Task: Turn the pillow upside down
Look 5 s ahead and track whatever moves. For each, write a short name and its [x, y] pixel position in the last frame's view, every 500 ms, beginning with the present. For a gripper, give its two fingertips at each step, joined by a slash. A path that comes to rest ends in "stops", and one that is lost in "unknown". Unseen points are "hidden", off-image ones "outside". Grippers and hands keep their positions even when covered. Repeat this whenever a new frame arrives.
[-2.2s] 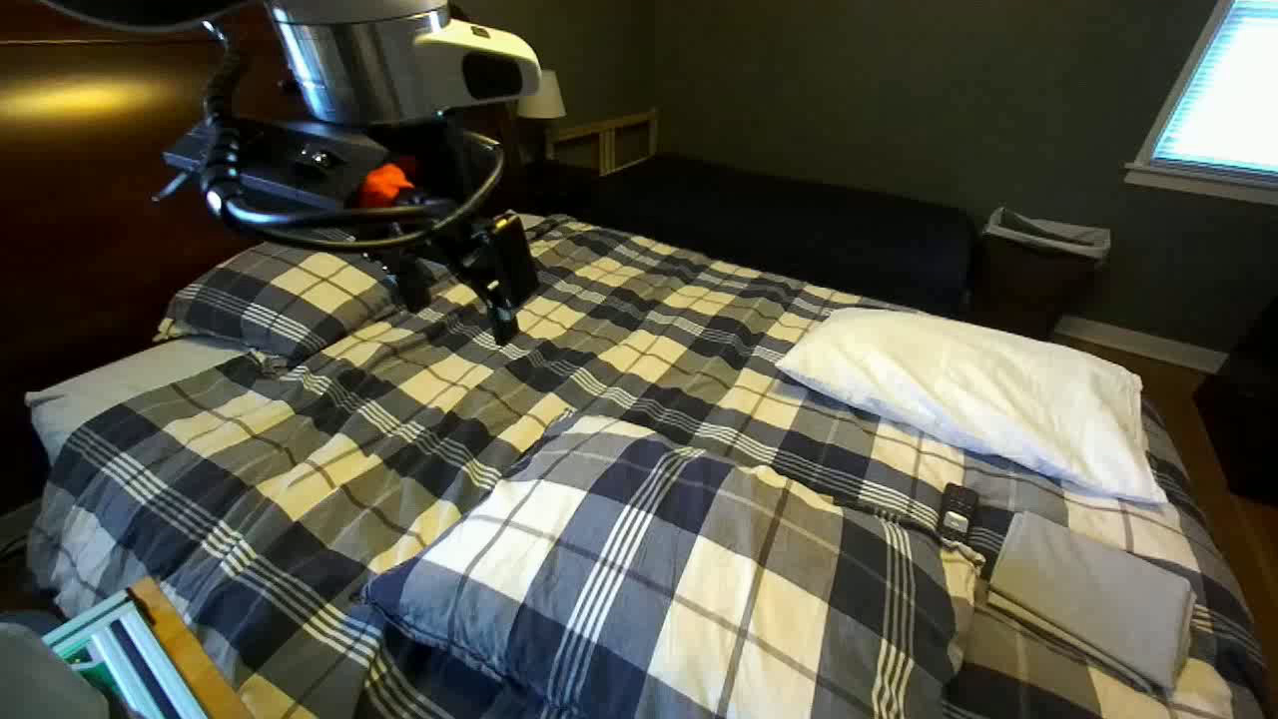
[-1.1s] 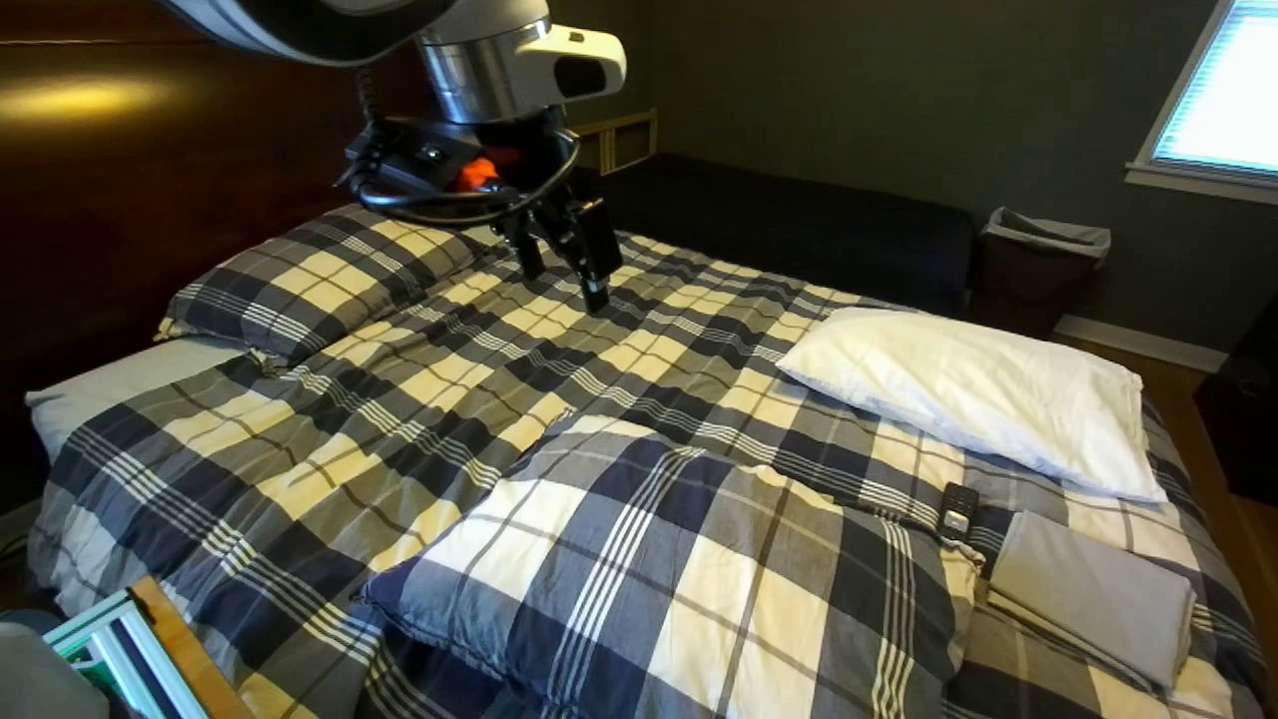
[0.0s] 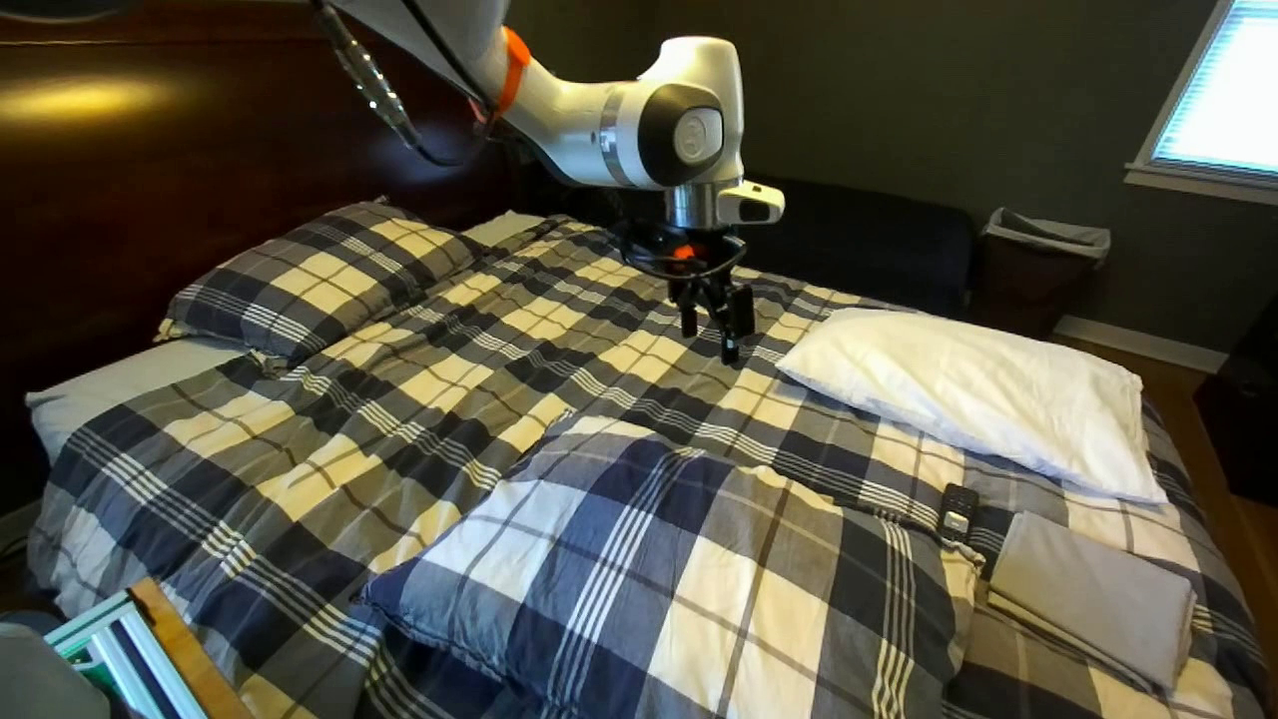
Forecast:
plaid pillow: [693, 583] [693, 583] [693, 583] [693, 583] [693, 583] [693, 584] [693, 585] [694, 584] [697, 577] [704, 562] [729, 523]
gripper: [732, 361]/[693, 338] [734, 360]/[696, 338] [731, 385]/[698, 360] [720, 434]/[695, 409] [743, 461]/[717, 437] [738, 488]/[712, 465] [730, 497]/[715, 486] [733, 482]/[733, 481] [744, 456]/[743, 456] [755, 417]/[755, 417] [768, 366]/[767, 366]

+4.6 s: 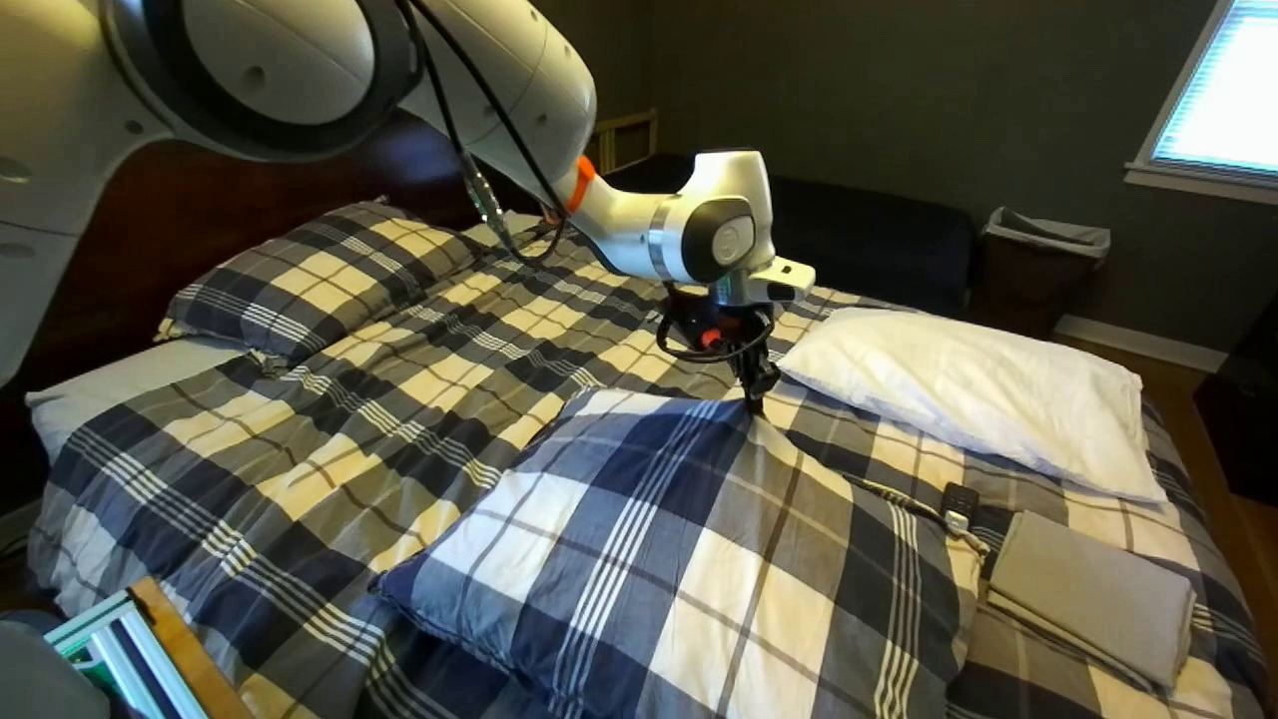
plaid pillow: [705, 559] [735, 514] [760, 458] [781, 413] [780, 418] [779, 426] [776, 441] [767, 456] [757, 474] [725, 505] [680, 548]
gripper: [757, 409]/[756, 409] [771, 352]/[771, 351] [786, 273]/[786, 273] [782, 249]/[782, 249] [780, 255]/[780, 255] [757, 281]/[757, 280] [734, 306]/[733, 305] [713, 349]/[713, 348] [685, 405]/[684, 404] [672, 434]/[661, 423] [690, 403]/[654, 373]

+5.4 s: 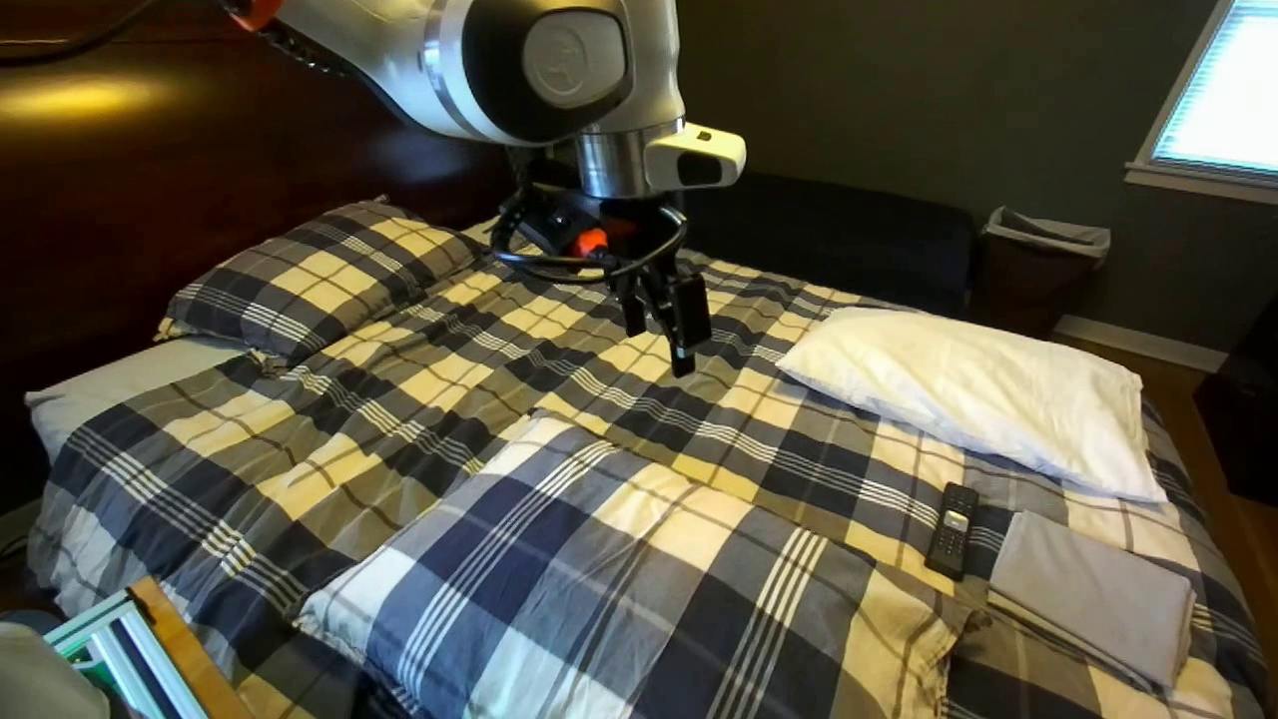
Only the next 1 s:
gripper: [686, 373]/[640, 338] [673, 347]/[629, 309] [675, 318]/[630, 281]

